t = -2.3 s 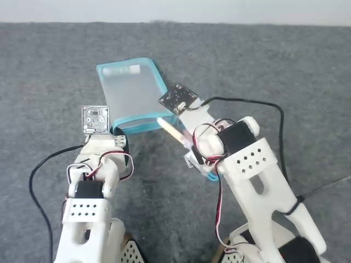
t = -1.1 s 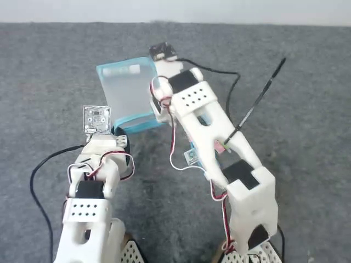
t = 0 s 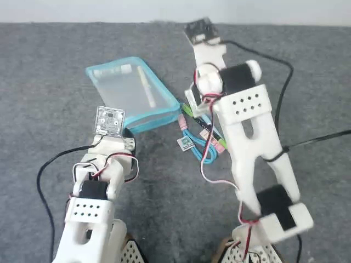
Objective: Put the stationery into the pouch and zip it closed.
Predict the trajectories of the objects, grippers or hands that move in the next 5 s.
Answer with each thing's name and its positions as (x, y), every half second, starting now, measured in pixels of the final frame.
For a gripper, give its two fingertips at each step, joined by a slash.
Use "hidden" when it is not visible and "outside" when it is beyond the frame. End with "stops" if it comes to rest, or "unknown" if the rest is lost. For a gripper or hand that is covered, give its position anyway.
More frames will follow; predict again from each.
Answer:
light blue pen: (205, 118) (205, 118) (204, 118) (206, 118) (208, 122) (227, 133) (210, 135) (193, 136) (177, 138) (163, 124) (150, 110)
small pink lead case: (212, 141) (212, 141) (211, 142) (209, 144) (207, 146) (207, 146) hidden hidden hidden hidden hidden
left gripper: (122, 129)/(126, 130) (117, 128)/(121, 128) stops
right gripper: (190, 97)/(205, 90) (205, 117)/(220, 111) (210, 129)/(224, 122) (210, 131)/(222, 125) (211, 132)/(216, 129) (226, 138)/(231, 135) (209, 138)/(214, 135) (192, 139)/(197, 136) (175, 140)/(180, 136) (164, 127)/(170, 122) (152, 113)/(159, 108)

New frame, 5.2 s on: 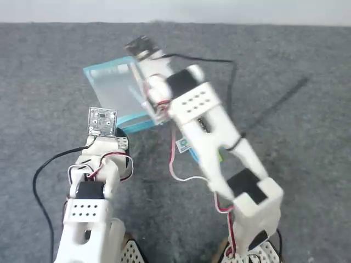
translucent pouch with blue trim: (128, 94) (121, 96) (128, 98) stops
light blue pen: (144, 105) (131, 109) (132, 109) (143, 106) (146, 105) (146, 105) (146, 105) (146, 105) (146, 105) (146, 105) (143, 104)
green and black marker: (206, 132) (206, 132) hidden hidden hidden (206, 132) (206, 132) (206, 132) (206, 132) (205, 132) (216, 126)
small pink lead case: hidden hidden hidden hidden hidden (207, 146) (207, 146) (207, 146) (205, 146) (197, 146) (202, 145)
left gripper: (115, 128)/(119, 128) (96, 128)/(100, 128) (111, 133)/(115, 133) (118, 135)/(122, 136) (119, 136)/(123, 136) (120, 136)/(123, 136) (120, 136)/(123, 136) (120, 136)/(123, 136) (120, 136)/(123, 136) (120, 136)/(123, 136) (116, 135)/(120, 136)
right gripper: (148, 107)/(155, 102) (186, 131)/(196, 126) (200, 152)/(212, 145) (199, 156)/(211, 150) (199, 157)/(211, 150) (199, 157)/(211, 151) (202, 156)/(214, 150) (205, 146)/(218, 140) (206, 143)/(218, 138) (206, 142)/(212, 140) (218, 140)/(224, 137)

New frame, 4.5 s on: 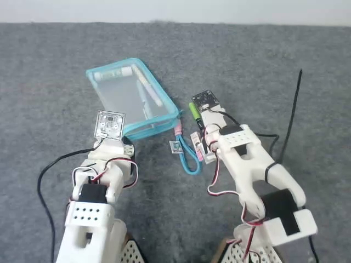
translucent pouch with blue trim: (132, 98) (131, 98) (131, 98) (131, 97) (131, 97) (130, 97) (130, 97) (129, 97) (128, 94) (129, 91) (130, 94)
white and green glue stick: (113, 74) (112, 73) (112, 73) (112, 72) (112, 72) (112, 72) (112, 72) (111, 72) (111, 69) stops
cream pen: (147, 85) (145, 85) (145, 85) (145, 84) (145, 84) (145, 84) (145, 84) (144, 84) (144, 80) stops
light blue pen: (146, 105) (143, 104) (143, 104) (143, 103) (143, 103) (138, 103) (131, 102) (125, 102) (122, 97) (124, 93) (126, 96)
green and black marker: (205, 132) (216, 126) (201, 144) (178, 155) (179, 154) (173, 148) (163, 138) (152, 127) (149, 113) (150, 103) (144, 108)
right gripper: (206, 142)/(212, 140) (218, 140)/(224, 137) (212, 161)/(218, 156) (190, 167)/(194, 162) (181, 159)/(185, 154) (172, 150)/(176, 145) (163, 142)/(168, 138) (155, 134)/(159, 130) (151, 120)/(158, 115) (156, 105)/(168, 100) (184, 125)/(198, 119)

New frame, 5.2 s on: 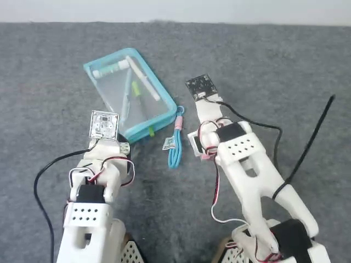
translucent pouch with blue trim: (130, 94) (130, 94) (130, 94) (130, 94) (130, 94) (130, 94) (130, 94) (130, 94) (132, 94) (137, 96) (149, 100)
white and green glue stick: (111, 69) (111, 69) (111, 69) (111, 69) (111, 69) (111, 69) (111, 69) (111, 69) (114, 70) (122, 72) (142, 73)
cream pen: (143, 78) (143, 78) (143, 78) (143, 78) (143, 78) (143, 78) (143, 78) (143, 78) (146, 78) (152, 81) (167, 89)
light blue pen: (126, 96) (126, 96) (126, 96) (126, 96) (126, 96) (126, 96) (126, 96) (126, 96) (126, 96) (126, 97) (135, 97)
green and black marker: (143, 108) (143, 108) (143, 108) (143, 108) (143, 108) (143, 108) (143, 108) (143, 108) (137, 108) (131, 103) (136, 101)
small pink lead case: (202, 145) (202, 145) (204, 141) (207, 138) hidden (207, 150) hidden hidden (207, 150) stops
left gripper: (116, 134)/(120, 135) (116, 134)/(120, 135) (112, 133)/(120, 133) (108, 131)/(120, 131) (103, 132)/(124, 133) (103, 132)/(125, 133) (103, 132)/(125, 133) (103, 132)/(125, 133) (114, 132)/(127, 133) (118, 131)/(124, 131) (117, 126)/(121, 126)
right gripper: (195, 138)/(209, 132) (194, 145)/(207, 139) (198, 144)/(211, 138) (202, 143)/(214, 138) (203, 144)/(216, 139) (180, 129)/(192, 123) (167, 123)/(181, 117) (170, 120)/(178, 116) (179, 110)/(184, 107) (185, 108)/(190, 105) (192, 119)/(198, 116)

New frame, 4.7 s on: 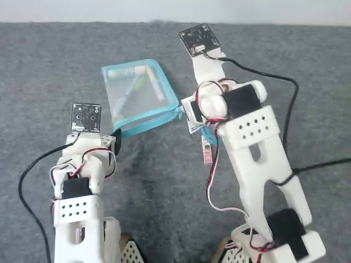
translucent pouch with blue trim: (139, 98) (153, 101) (153, 103) (152, 106) (151, 108) (153, 108) (151, 107) (149, 109) (154, 118) (155, 119) (142, 118)
white and green glue stick: (126, 72) (148, 74) (148, 74) (146, 77) (146, 79) (146, 79) (144, 78) (142, 80) (153, 89) (155, 90) (144, 89)
cream pen: (155, 83) (171, 92) (173, 95) (171, 96) (171, 98) (172, 98) (170, 97) (168, 99) (175, 111) (176, 114) (167, 112)
light blue pen: (126, 97) (138, 97) (140, 98) (139, 100) (139, 102) (139, 102) (138, 101) (136, 102) (142, 109) (143, 111) (131, 111)
green and black marker: (129, 100) (140, 101) (145, 102) (143, 104) (142, 105) (143, 105) (141, 104) (141, 106) (152, 117) (154, 117) (142, 112)
left gripper: (116, 129)/(120, 129) (119, 125)/(123, 126) (123, 128)/(127, 129) (121, 132)/(124, 132) (120, 134)/(124, 135) (124, 135)/(128, 135) (123, 133)/(127, 134) (123, 133)/(128, 134) (124, 137)/(133, 139) (124, 139)/(131, 140) (111, 137)/(117, 137)
right gripper: (186, 110)/(191, 107) (194, 127)/(200, 124) (195, 148)/(200, 145) (193, 154)/(198, 150) (183, 155)/(190, 151) (163, 151)/(172, 144) (163, 138)/(173, 131) (164, 135)/(173, 128) (166, 147)/(175, 140) (169, 150)/(179, 143) (185, 151)/(196, 144)

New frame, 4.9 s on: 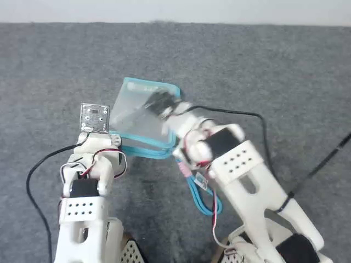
translucent pouch with blue trim: (144, 118) (137, 117) (137, 117) (137, 117) (147, 115) (162, 117) (163, 117) (161, 116) (154, 107) (152, 105) (155, 108)
white and green glue stick: (146, 89) (136, 88) (136, 88) (136, 88) (142, 87) (158, 88) (159, 88) (154, 87) (138, 83) (136, 82) (141, 82)
cream pen: (168, 112) (159, 110) (159, 110) (159, 110) (168, 108) (184, 109) (185, 109) hidden hidden hidden hidden
light blue pen: (132, 111) (124, 110) (124, 110) (124, 110) (134, 110) (150, 111) (151, 111) (149, 110) (142, 105) stops
green and black marker: (144, 113) (138, 110) (138, 110) (138, 110) (146, 109) (162, 111) (163, 111) (160, 111) (152, 102) (150, 100) (153, 102)
small pink lead case: hidden (207, 150) (206, 150) (205, 150) (207, 143) (181, 145) (177, 155) (174, 124) hidden hidden hidden
left gripper: (112, 137)/(118, 138) (107, 136)/(112, 136) (107, 136)/(112, 136) (107, 136)/(112, 136) (119, 136)/(123, 137) (135, 139)/(139, 140) (135, 139)/(140, 140) (135, 138)/(140, 139) (132, 133)/(136, 134) stops
right gripper: (180, 150)/(190, 143) (205, 153)/(218, 147) (203, 153)/(214, 148) (201, 152)/(210, 148) (205, 150)/(213, 145) (182, 153)/(190, 147) (176, 160)/(183, 154) (173, 134)/(181, 129) (162, 112)/(171, 107) (164, 113)/(174, 107) (175, 129)/(185, 124)

